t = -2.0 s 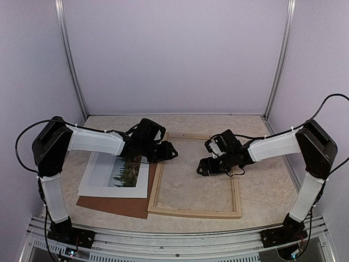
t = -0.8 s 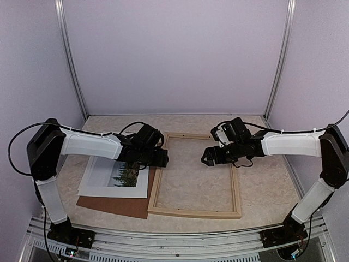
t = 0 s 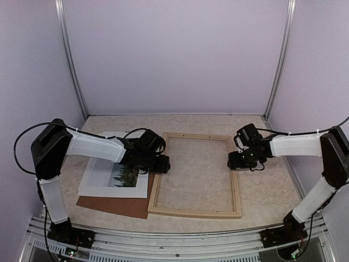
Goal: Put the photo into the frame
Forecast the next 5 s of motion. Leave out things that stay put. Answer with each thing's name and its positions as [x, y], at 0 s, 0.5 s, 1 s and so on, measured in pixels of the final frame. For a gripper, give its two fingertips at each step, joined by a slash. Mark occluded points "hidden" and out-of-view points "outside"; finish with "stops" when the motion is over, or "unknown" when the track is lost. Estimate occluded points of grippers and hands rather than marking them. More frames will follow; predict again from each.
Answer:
wooden picture frame: [197, 172] [202, 173] [213, 171] [214, 171] stops
white mat border: [120, 163] [120, 163] [120, 163] [120, 163] [120, 163] [120, 163] [120, 163] [123, 162] [132, 162] [135, 162] [136, 161]
landscape photo: [119, 161] [119, 161] [119, 161] [119, 161] [119, 161] [119, 161] [119, 161] [122, 162] [131, 163] stops
brown backing board: [123, 175] [123, 175] [123, 175] [123, 175] [123, 175] [123, 175] [123, 175] [124, 176] [130, 177] stops
robot's left gripper: [157, 167]/[170, 168] [162, 172]/[173, 173] [174, 171]/[185, 172] [146, 148]/[162, 148] [95, 139]/[110, 134] [84, 148]/[98, 144] [84, 157]/[95, 155] [90, 159]/[99, 157] [101, 163]/[109, 161] [106, 164]/[113, 163] [107, 163]/[113, 161]
robot's right gripper: [229, 164]/[242, 164] [233, 164]/[243, 164] [243, 160]/[253, 161] [232, 144]/[249, 143] [161, 160]/[178, 154] [139, 174]/[154, 168] [137, 174]/[153, 168] [137, 173]/[153, 168] [149, 173]/[165, 168] [156, 172]/[171, 168] [157, 172]/[171, 168]

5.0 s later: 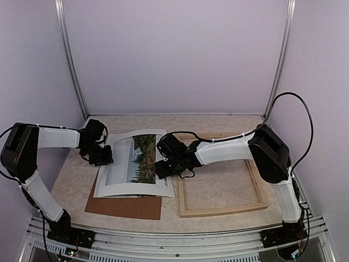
white mat border: [136, 161] [138, 161] [139, 159] [138, 152] [147, 150] [165, 159] [170, 161] [172, 163] [181, 163] [203, 163] [216, 163]
robot's left gripper: [107, 163]/[113, 162] [109, 161]/[113, 160] [106, 152]/[109, 151] [104, 146]/[107, 145] [109, 139]/[112, 138] [129, 145]/[132, 144] [136, 150]/[139, 149] [135, 155]/[139, 154] [135, 158]/[139, 157] [140, 161]/[153, 159] [145, 159]/[159, 158]
robot's right gripper: [157, 172]/[171, 168] [157, 172]/[171, 168] [161, 166]/[177, 162] [164, 163]/[180, 159] [170, 142]/[187, 140] [196, 155]/[212, 155] [203, 166]/[212, 168] [204, 164]/[207, 165] [208, 160]/[208, 160] [231, 155]/[231, 155] [250, 157]/[250, 157]

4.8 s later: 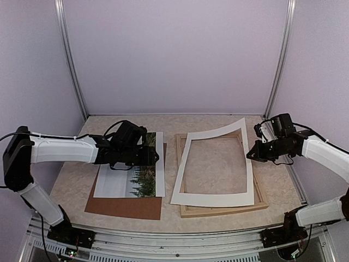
robot's left gripper: [145, 158]/[158, 158] [145, 160]/[159, 160] [148, 157]/[162, 158] [147, 159]/[161, 160] [152, 159]/[166, 160] stops
robot's right gripper: [248, 156]/[248, 156] [251, 154]/[251, 154] [252, 153]/[252, 153] [250, 154]/[250, 154] [249, 159]/[249, 159] [249, 155]/[249, 155] [247, 156]/[247, 156] [248, 158]/[248, 158] [247, 158]/[247, 158] [245, 160]/[247, 160] [244, 162]/[253, 162]

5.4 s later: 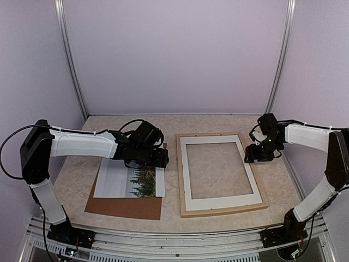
landscape photo: [133, 164] [133, 164] [133, 164] [133, 164] [133, 164] [133, 164] [134, 163] [135, 163] [135, 163] [140, 163] [141, 163]
robot's left gripper: [153, 159]/[168, 161] [141, 152]/[163, 155] [105, 146]/[125, 144] [95, 157]/[112, 152] [99, 168]/[114, 164] [100, 169]/[115, 165] [104, 169]/[118, 165] [101, 169]/[117, 164] [99, 177]/[116, 171] [106, 178]/[121, 173] [104, 170]/[120, 165]
robot's right gripper: [246, 160]/[258, 160] [246, 159]/[261, 159] [220, 160]/[237, 157] [159, 173]/[175, 166] [151, 177]/[167, 171] [152, 176]/[168, 172] [151, 175]/[165, 172] [153, 174]/[169, 172] [155, 175]/[171, 172] [154, 177]/[168, 175] [157, 175]/[172, 172]

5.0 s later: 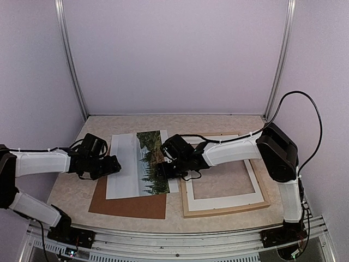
landscape photo: [141, 163] [141, 163] [142, 162] [143, 162] [145, 163] [148, 165] [151, 164] [154, 162] [157, 160] [159, 160] [165, 161]
robot's left gripper: [104, 172]/[120, 167] [101, 164]/[117, 159] [105, 165]/[120, 161] [108, 168]/[120, 165] [116, 167]/[126, 164] [117, 168]/[127, 164] [112, 161]/[123, 156] [113, 172]/[124, 165] [122, 177]/[132, 169] [128, 178]/[138, 170] [131, 177]/[141, 170]
robot's right gripper: [156, 175]/[171, 173] [161, 164]/[177, 162] [164, 164]/[181, 161] [161, 166]/[176, 163] [160, 165]/[174, 164] [163, 166]/[173, 165] [167, 167]/[172, 166] [169, 159]/[173, 159] [172, 152]/[176, 152] [174, 145]/[177, 147] [176, 144]/[180, 144]

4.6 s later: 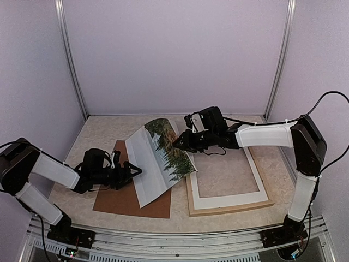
landscape photo: [159, 160] [167, 161] [176, 160] [184, 160] [193, 159] [197, 161] [197, 158] [195, 159] [193, 158] [184, 141] [170, 108]
robot's left gripper: [131, 179]/[141, 171] [128, 166]/[140, 160] [123, 129]/[137, 126] [130, 126]/[141, 127] [140, 132]/[143, 132] [143, 133]/[145, 133] [137, 131]/[145, 132] [147, 138]/[154, 141] [155, 140]/[156, 141] [149, 125]/[149, 125] [147, 90]/[147, 90]
robot's right gripper: [174, 145]/[177, 146] [178, 144]/[181, 144] [189, 131]/[192, 129] [200, 135]/[202, 132] [204, 134]/[206, 132] [209, 134]/[211, 132] [209, 136]/[210, 134] [209, 137]/[210, 135] [208, 139]/[209, 137] [210, 132]/[219, 125] [230, 112]/[245, 111]

